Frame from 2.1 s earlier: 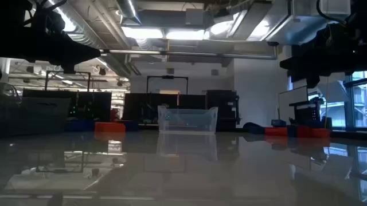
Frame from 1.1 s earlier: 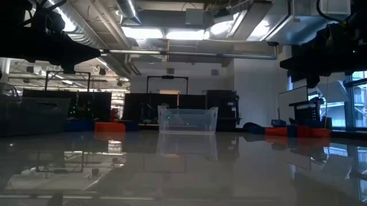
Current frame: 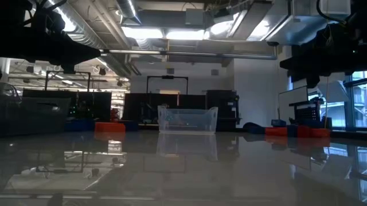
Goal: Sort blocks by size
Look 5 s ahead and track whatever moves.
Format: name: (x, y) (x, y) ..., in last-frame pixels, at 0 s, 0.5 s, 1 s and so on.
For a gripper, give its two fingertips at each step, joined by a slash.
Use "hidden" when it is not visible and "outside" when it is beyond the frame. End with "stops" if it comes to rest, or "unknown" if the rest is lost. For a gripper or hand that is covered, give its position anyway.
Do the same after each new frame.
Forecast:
small blue block: (279, 123) (279, 123) (279, 123) (279, 123) (279, 123) (279, 123) (279, 123) (279, 123) (278, 123) (273, 119) (256, 104)
robot's left gripper: (99, 55)/(99, 55) (99, 55)/(99, 55) (99, 44)/(99, 43) (98, 34)/(98, 33) (97, 24)/(97, 24) (97, 25)/(97, 25) (97, 26)/(97, 26) (98, 29)/(98, 29) (108, 38)/(108, 38) (119, 42)/(119, 42) (121, 38)/(121, 38)
robot's right gripper: (280, 68)/(280, 68) (280, 68)/(280, 68) (280, 64)/(280, 65) (280, 55)/(280, 56) (273, 63)/(273, 63) (265, 86)/(265, 85) (275, 110)/(278, 109) (276, 121)/(284, 120) (277, 125)/(282, 124) (276, 124)/(279, 123) (253, 103)/(256, 105)

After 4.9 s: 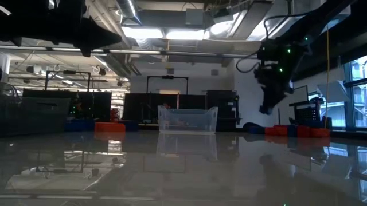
small blue block: (265, 110) (225, 86) (206, 95) (205, 117) (208, 125) stops
robot's left gripper: (121, 39)/(121, 39) (121, 35)/(121, 35) (122, 36)/(122, 36) (122, 36)/(122, 36) (122, 37)/(122, 37) (130, 54)/(130, 54) (132, 47)/(132, 47) stops
robot's right gripper: (262, 109)/(266, 110) (219, 79)/(221, 82) (203, 94)/(206, 96) (208, 92)/(214, 95) (261, 80)/(269, 79) (285, 99)/(294, 97) (301, 115)/(311, 111) (311, 128)/(322, 124) (313, 131)/(320, 128) (305, 122)/(313, 120) (278, 112)/(281, 112)

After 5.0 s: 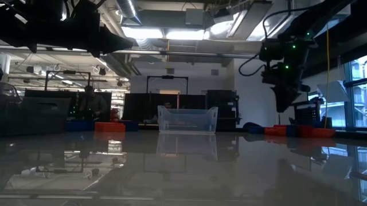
small blue block: (315, 125) (315, 125) (315, 125) (315, 125) (313, 125) (305, 117) (252, 102) (209, 93) (199, 100) (194, 119) (192, 127)
robot's left gripper: (133, 45)/(133, 45) (133, 45)/(133, 45) (132, 45)/(132, 45) (132, 45)/(132, 45) (132, 45)/(132, 45) (132, 45)/(132, 45) (132, 45)/(132, 45) (135, 50)/(135, 50) (138, 64)/(138, 64) (136, 65)/(138, 63) (129, 56)/(128, 52)
robot's right gripper: (278, 112)/(281, 112) (299, 115)/(307, 113) (306, 123)/(315, 119) (305, 123)/(313, 121) (309, 129)/(315, 126) (301, 119)/(306, 117) (239, 98)/(244, 100) (202, 91)/(206, 94) (197, 93)/(201, 97) (195, 84)/(202, 90) (200, 74)/(205, 79)

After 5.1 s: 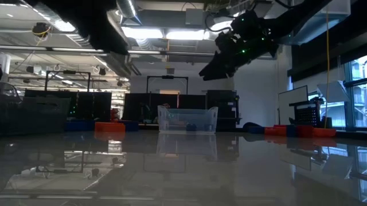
small red block: hidden hidden hidden hidden hidden hidden hidden hidden hidden (85, 33) (148, 42)
gray translucent bin: (30, 116) (32, 116) (33, 116) (35, 116) (35, 116) (37, 116) (40, 116) stops
robot's left gripper: (125, 51)/(124, 44) (60, 44)/(46, 20) (36, 19)/outside outside outside outside outside outside outside (89, 37)/(87, 32) (149, 42)/(150, 41)
robot's right gripper: (200, 75)/(203, 80) (198, 73)/(199, 78) (199, 76)/(201, 80) (200, 78)/(202, 82) (203, 82)/(205, 86) (203, 82)/(205, 86) (203, 82)/(205, 86) (203, 82)/(205, 86) (205, 82)/(207, 86) (218, 61)/(218, 67) (221, 67)/(222, 72)

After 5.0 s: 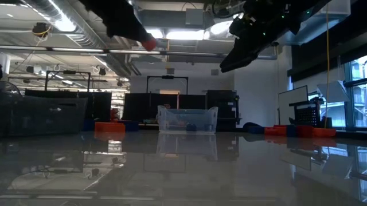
small red block: (148, 42) (173, 73) (177, 100) (175, 109) (172, 118) (169, 126) stops
small red block: (281, 132) (281, 132) (281, 132) (281, 132) (281, 132) (281, 132) (281, 132) (281, 132) (274, 128) (239, 112) (205, 95)
robot's left gripper: (149, 42)/(150, 41) (172, 74)/(174, 74) (176, 99)/(178, 99) (172, 98)/(178, 99) (156, 80)/(159, 79) (149, 88)/(152, 87) (150, 87)/(153, 86) (150, 87)/(153, 86) (155, 80)/(158, 80) (157, 77)/(160, 76) (158, 75)/(161, 75)
robot's right gripper: (221, 67)/(222, 72) (221, 72)/(223, 76) (221, 72)/(223, 76) (220, 71)/(221, 74) (246, 83)/(251, 83) (268, 108)/(278, 107) (277, 127)/(286, 125) (281, 136)/(285, 133) (285, 125)/(286, 124) (230, 99)/(233, 100) (199, 94)/(202, 96)

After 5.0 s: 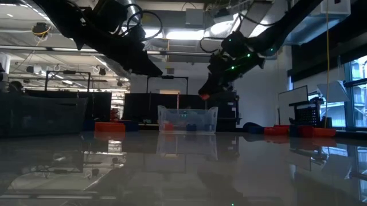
small red block: (205, 95) (201, 105) (197, 116) (194, 126) stops
robot's right gripper: (199, 94)/(202, 96) (196, 97)/(200, 99) (227, 80)/(233, 82) (274, 98)/(280, 96) (283, 114)/(288, 113) (295, 118)/(300, 116) (298, 118)/(303, 116) (296, 115)/(302, 112) (290, 119)/(303, 115) (293, 127)/(305, 122) (292, 128)/(304, 124)

